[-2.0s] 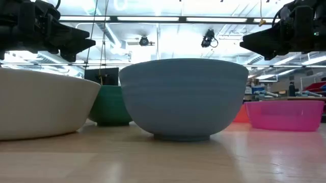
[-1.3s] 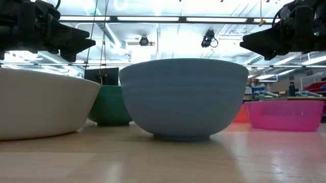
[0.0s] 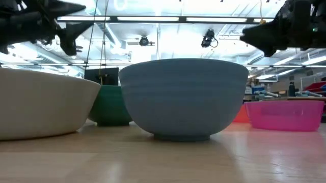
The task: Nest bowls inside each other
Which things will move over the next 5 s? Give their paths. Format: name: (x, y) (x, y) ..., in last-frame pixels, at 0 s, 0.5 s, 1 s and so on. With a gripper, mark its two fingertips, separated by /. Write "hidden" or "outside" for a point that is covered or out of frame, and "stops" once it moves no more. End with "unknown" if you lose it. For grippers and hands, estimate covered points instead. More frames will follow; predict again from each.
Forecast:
green bowl: (115, 105) (115, 105) (115, 105) (115, 105) (115, 105) (115, 105) (115, 105) (115, 105) (117, 105) (121, 105) (120, 93)
robot's left gripper: (92, 19)/(84, 4) (88, 10)/outside (89, 12)/outside (102, 37)/(104, 30) (57, 60)/(48, 52) (63, 64)/(57, 57) (76, 67)/(73, 65) (82, 66)/(81, 64) (86, 64)/(85, 62) (87, 64)/(86, 62) (88, 63)/(88, 61)
robot's right gripper: (242, 29)/(240, 35) outside outside/(251, 0) (208, 13)/(213, 17) (197, 29)/(202, 33) (195, 28)/(201, 34) (151, 63)/(160, 70) (139, 79)/(148, 87) (141, 92)/(150, 98) (143, 97)/(147, 99) (144, 97)/(144, 97)

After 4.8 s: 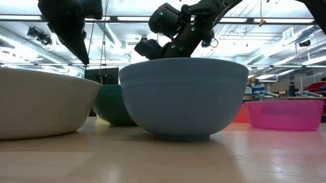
green bowl: (124, 105) (114, 75) (104, 46) (83, 12) (53, 46) (43, 63) (32, 81) (23, 95) stops
blue-gray bowl: (183, 98) (183, 98) (183, 98) (183, 98) (183, 98) (188, 98) (192, 98) (197, 98) (201, 96) (197, 92) (170, 61)
robot's left gripper: (88, 63)/(88, 61) (88, 63)/(87, 61) (104, 18)/(106, 10) outside outside outside outside (102, 0)/outside stops
robot's right gripper: (144, 97)/(145, 98) (138, 88)/(138, 89) (123, 63)/(123, 63) (105, 33)/(105, 33) (88, 63)/(88, 63) (81, 55)/(90, 63) (86, 44)/(92, 51) (156, 73)/(157, 76) (184, 80)/(181, 84) (181, 121)/(180, 121) (156, 67)/(156, 67)

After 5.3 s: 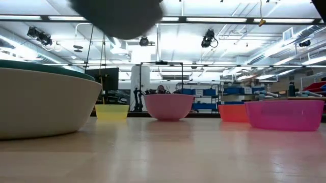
green bowl: (23, 95) (23, 95) (28, 94) (31, 94) (30, 93) (29, 93) (33, 93) (61, 92) (95, 91) (97, 98) (97, 102)
blue-gray bowl: (116, 3) (55, 8) (37, 65) (37, 85) (34, 84) (30, 82) (34, 81) (63, 81) (99, 81) (98, 88) (97, 91)
large beige bowl: (19, 103) (19, 103) (24, 103) (27, 103) (27, 103) (27, 103) (31, 103) (60, 104) (96, 106) stops
robot's right gripper: (104, 23)/(104, 24) (60, 30)/(61, 31) (51, 62)/(55, 66) (58, 45)/(71, 53) (70, 56)/(80, 61) (74, 74)/(81, 78) (86, 85)/(94, 89) (100, 105)/(107, 107) (116, 107)/(122, 106) (116, 71)/(122, 73) (145, 66)/(150, 65)

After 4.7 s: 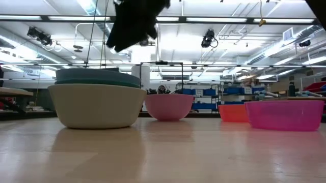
light pink bowl: (169, 107) (169, 107) (168, 104) (162, 92) (157, 81) (147, 69) (133, 59) (118, 54) (105, 70) (96, 80) (96, 80)
robot's right gripper: (110, 47)/(116, 51) (152, 82)/(157, 83) (152, 98)/(157, 100) (152, 108)/(155, 108) (152, 99)/(152, 99) (123, 43)/(123, 43) (99, 19)/(99, 19) (95, 29)/(97, 32) (92, 17)/(101, 28) (179, 62)/(183, 59) (224, 77)/(228, 76)

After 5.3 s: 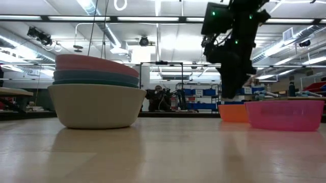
orange plastic bowl: (237, 113) (237, 113) (228, 106) (178, 71) (137, 43) hidden hidden hidden hidden hidden hidden
magenta plastic bowl: (284, 115) (284, 115) (284, 115) (284, 115) (284, 115) (284, 115) (284, 115) (284, 115) (275, 115) (214, 85) (141, 46)
robot's left gripper: outside outside outside outside outside outside outside outside outside outside (101, 2)/outside
robot's right gripper: (224, 98)/(229, 98) (222, 109)/(227, 109) (222, 115)/(223, 115) (162, 38)/(162, 38) (115, 26)/(115, 26) (105, 26)/(108, 35) (206, 50)/(206, 54) (267, 75)/(266, 83) (267, 113)/(267, 118) (205, 81)/(205, 81) (117, 40)/(117, 40)

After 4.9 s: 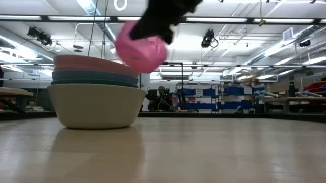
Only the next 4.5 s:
yellow plastic bowl: hidden hidden hidden hidden hidden hidden hidden (113, 37) (106, 50) (102, 59)
robot's left gripper: outside (94, 10)/(97, 5) (84, 53)/(84, 56) (99, 70)/(95, 73) (97, 91)/(91, 93) (103, 109)/(98, 111) (108, 77)/(108, 77) (108, 8)/(108, 8) (103, 47)/(102, 45) (93, 38)/(88, 31)
robot's right gripper: (132, 36)/(132, 36) (91, 46)/(95, 52) (160, 14)/(162, 18) (187, 29)/(189, 31) (209, 67)/(210, 65) (215, 78)/(216, 75) (215, 78)/(216, 75) (222, 77)/(222, 74) (225, 74)/(224, 71) (222, 74)/(222, 71)

